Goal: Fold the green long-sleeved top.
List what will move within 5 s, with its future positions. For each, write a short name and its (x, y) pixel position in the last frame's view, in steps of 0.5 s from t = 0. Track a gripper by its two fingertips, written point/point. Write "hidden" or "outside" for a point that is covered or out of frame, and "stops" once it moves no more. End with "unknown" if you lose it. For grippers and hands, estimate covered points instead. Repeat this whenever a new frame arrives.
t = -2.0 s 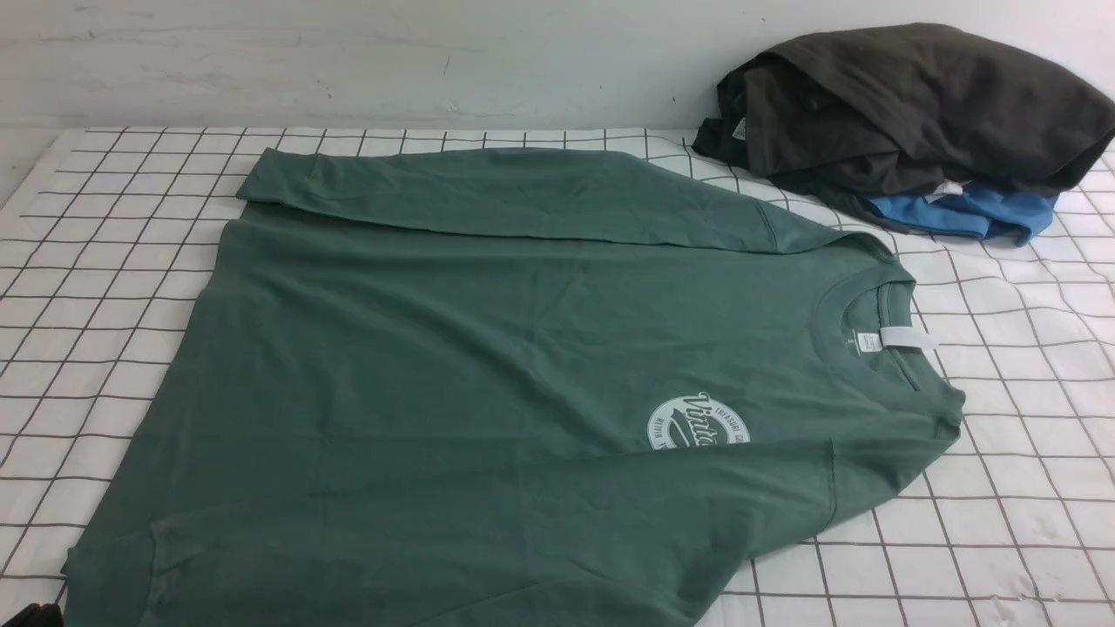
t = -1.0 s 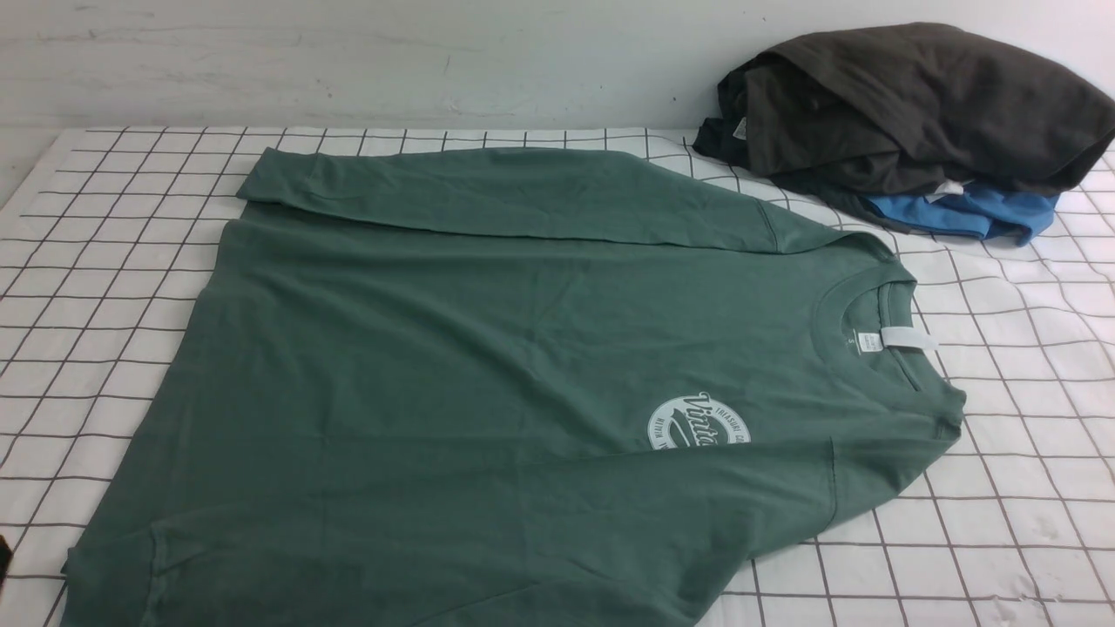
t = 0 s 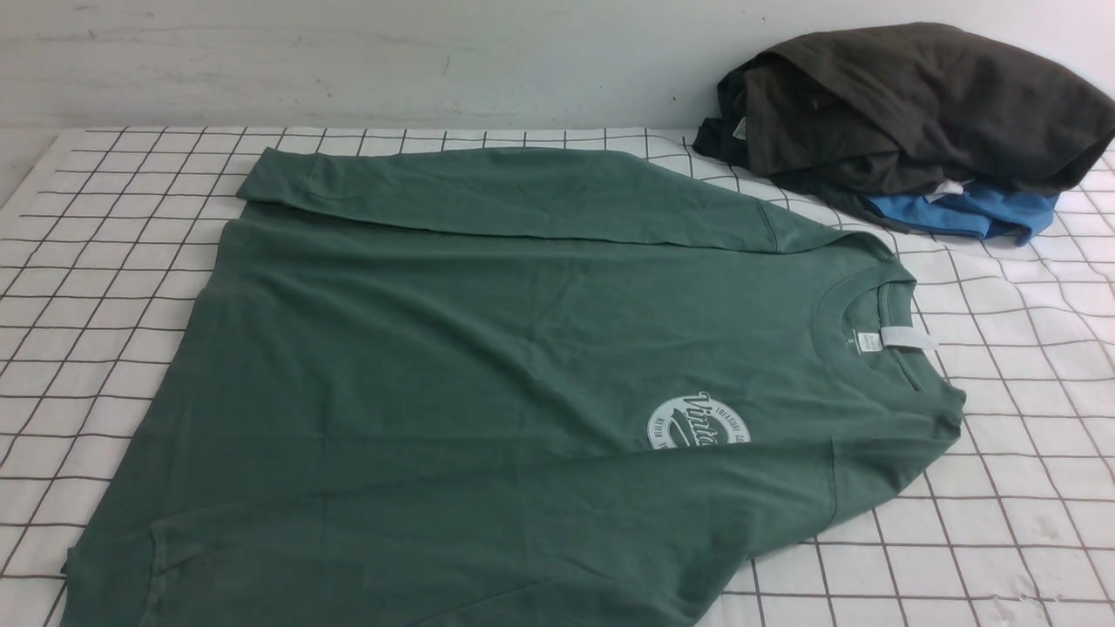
green long-sleeved top: (497, 401) (497, 401) (497, 401) (497, 401) (495, 401) (493, 402) (490, 398) (484, 389) (481, 382) (479, 375) (477, 369)
robot's left gripper: outside (107, 474)/(116, 475) (77, 552)/(138, 547) (59, 561)/(125, 553) (91, 565)/(98, 564) (47, 584)/(111, 576) outside (64, 460)/(64, 460) (100, 227)/(100, 227) (173, 294)/(175, 294) (167, 280)/(168, 280)
robot's right gripper: outside (915, 503)/(916, 503) (840, 505)/(840, 504) (837, 498)/(838, 497) (835, 495)/(836, 494) (833, 494)/(833, 493) (833, 493)/(833, 493) (833, 489)/(833, 489) (833, 487)/(833, 487) (833, 465)/(834, 465) (742, 361)/(771, 353)

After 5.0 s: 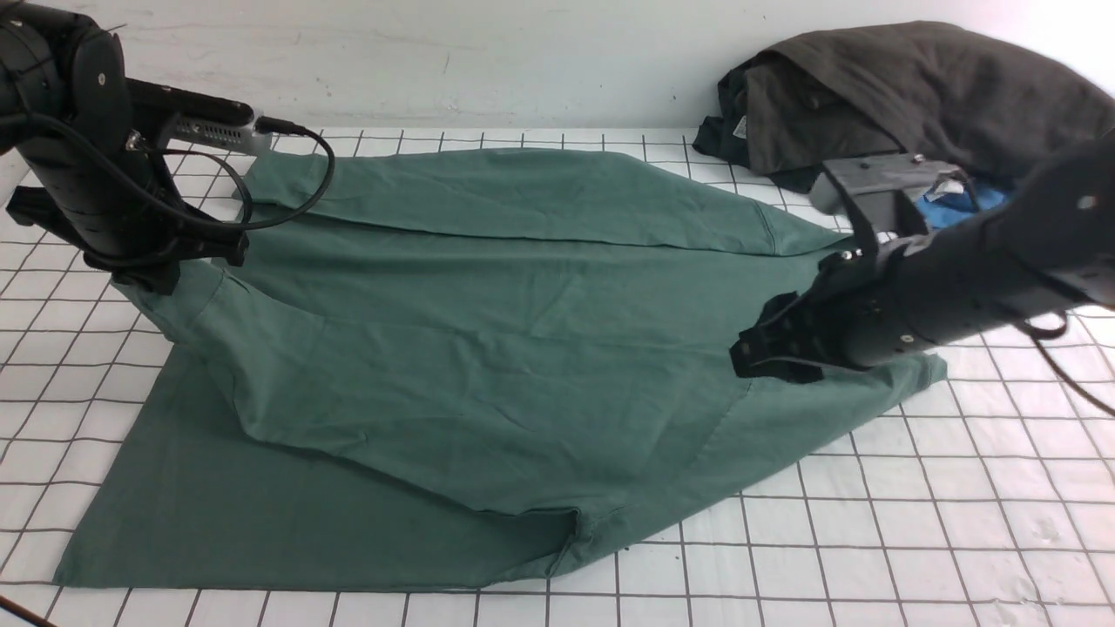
robot's left gripper: (167, 280)/(168, 280) (171, 286)/(172, 286) (175, 277)/(176, 277) (202, 292)/(204, 293) (175, 269)/(228, 284) (248, 193)/(297, 193) (250, 195)/(302, 178) (257, 180)/(277, 172) (268, 115)/(270, 114) (256, 148)/(259, 148) (256, 266)/(259, 267)
robot's right gripper: (742, 361)/(771, 353) (712, 425)/(749, 410) (773, 441)/(775, 441) (820, 524)/(821, 523) (810, 499)/(811, 498) (706, 465)/(747, 448) (603, 474)/(613, 465) (607, 476)/(611, 472) (645, 477)/(648, 473) (834, 297)/(839, 292) (902, 322)/(908, 317)

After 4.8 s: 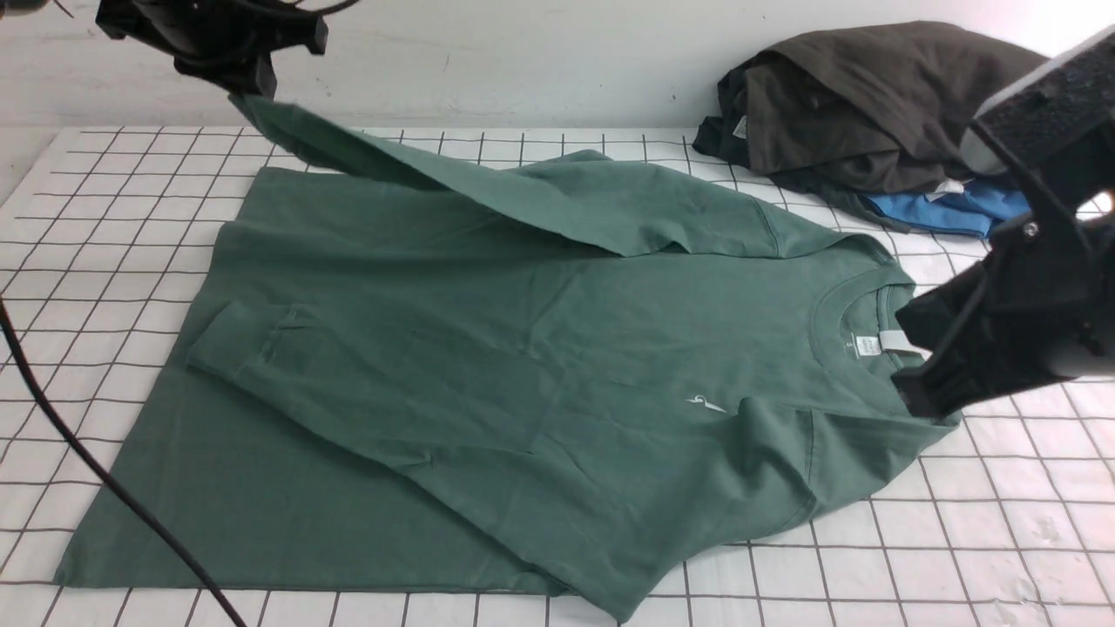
robot's left gripper: (261, 106)/(265, 106) (244, 303)/(248, 304) (193, 363)/(198, 365) (174, 377)/(195, 385) (205, 489)/(248, 538) (171, 509)/(171, 576) (143, 540)/(147, 598) (137, 523)/(137, 524) (158, 522)/(159, 523) (161, 520)/(162, 521) (151, 543)/(152, 543)
robot's right gripper: (914, 324)/(920, 319) (887, 277)/(893, 272) (885, 299)/(891, 294) (879, 302)/(884, 297) (873, 353)/(874, 352) (805, 415)/(805, 415) (804, 416)/(805, 415) (804, 415)/(805, 414) (807, 466)/(814, 447) (813, 522)/(811, 475) (824, 466)/(824, 463)

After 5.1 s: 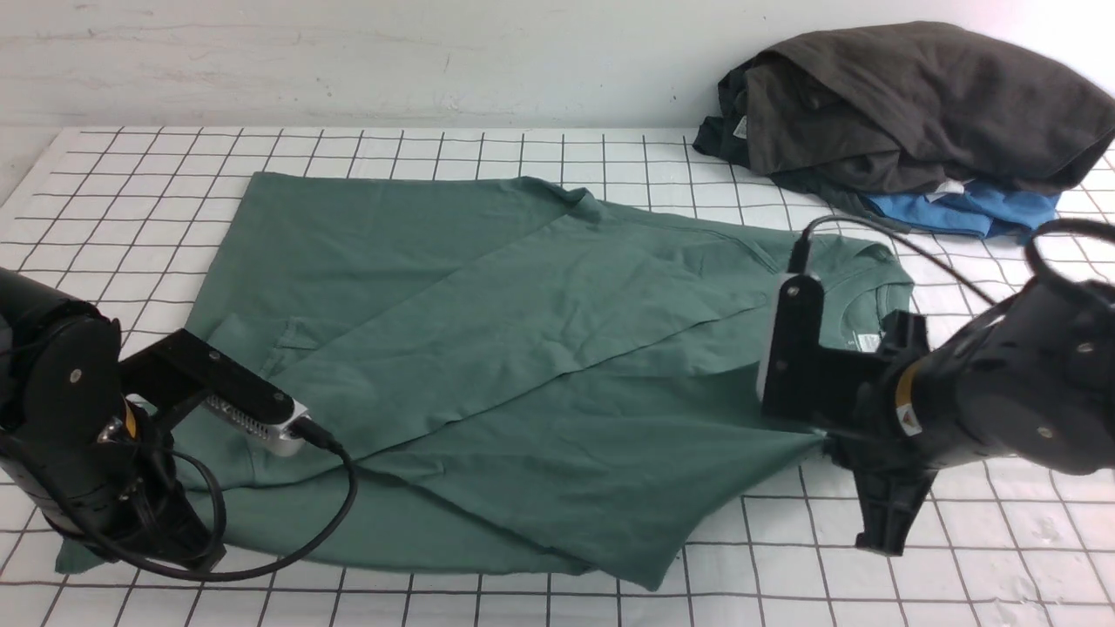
green long-sleeved top: (483, 378) (512, 362) (528, 320) (563, 322) (568, 324) (568, 324) (568, 322) (568, 322) (568, 322) (575, 322) (626, 321)
robot's left gripper: (145, 542)/(146, 543) (76, 450)/(78, 450) (226, 163)/(227, 164) (287, 191)/(313, 198) (317, 186)/(350, 196) (476, 222)/(476, 222) (474, 222)/(474, 222) (416, 17)/(416, 17) (50, 254)/(50, 254) (18, 430)/(18, 430) (100, 430)/(100, 430)
robot's right gripper: (839, 449)/(840, 446) (951, 416)/(952, 413) (854, 260)/(855, 258) (824, 273)/(837, 257) (769, 232)/(775, 229) (672, 290)/(672, 290) (734, 227)/(734, 227) (946, 358)/(947, 358) (971, 281)/(993, 282) (931, 379)/(996, 387) (963, 364)/(970, 365)

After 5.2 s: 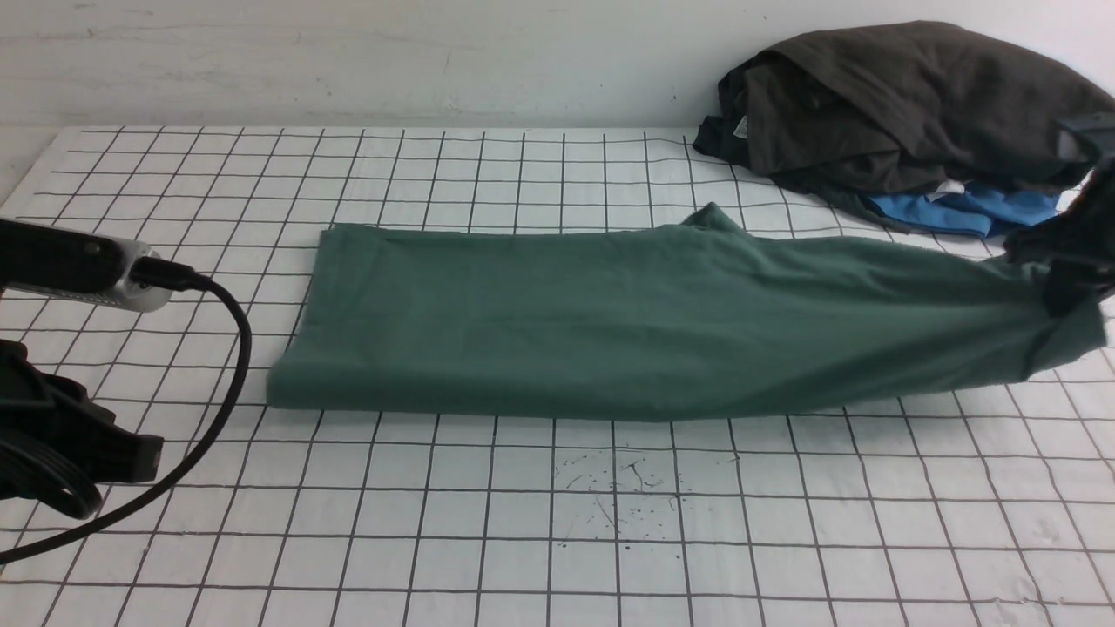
green long-sleeved top: (646, 320) (669, 277) (591, 333) (591, 333) (589, 333) (589, 333) (589, 334) (589, 334) (589, 334) (589, 334) (549, 327)
robot's left gripper: (97, 430)/(97, 430) (117, 432)/(117, 432) (118, 428)/(118, 428) (118, 427)/(118, 427) (140, 421)/(140, 421) (423, 264)/(423, 264) (535, 324)/(535, 324) (321, 298)/(322, 298) (398, 327)/(429, 327) (428, 316)/(431, 316) (361, 281)/(365, 282)
robot's right gripper: (1054, 309)/(1062, 309) (830, 19)/(836, 22) (444, 269)/(450, 269) (449, 201)/(490, 196) (611, 241)/(631, 229) (715, 321)/(716, 321) (699, 407)/(700, 407) (704, 405)/(704, 405) (690, 405)/(691, 405) (690, 405)/(690, 405) (680, 367)/(681, 367)

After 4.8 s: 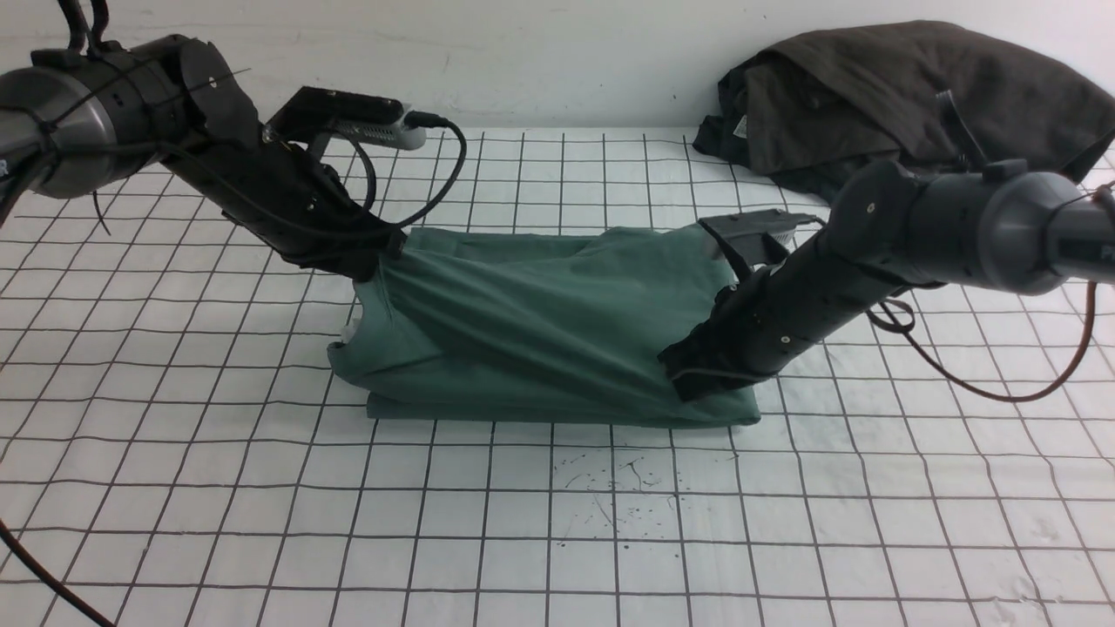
robot's left gripper: (370, 270)/(371, 270) (286, 222)/(326, 232) (344, 342)/(383, 353) (332, 350)/(333, 350) (293, 325)/(309, 334) (426, 284)/(445, 288) (387, 289)/(387, 289) (415, 307)/(415, 307) (391, 320)/(391, 320) (361, 261)/(361, 261) (355, 356)/(355, 356)
robot's right gripper: (682, 390)/(683, 390) (680, 364)/(680, 364) (680, 361)/(681, 361) (688, 371)/(689, 371) (692, 300)/(692, 300) (673, 344)/(673, 344) (711, 275)/(711, 275) (993, 58)/(993, 58) (1070, 158)/(1071, 158) outside outside

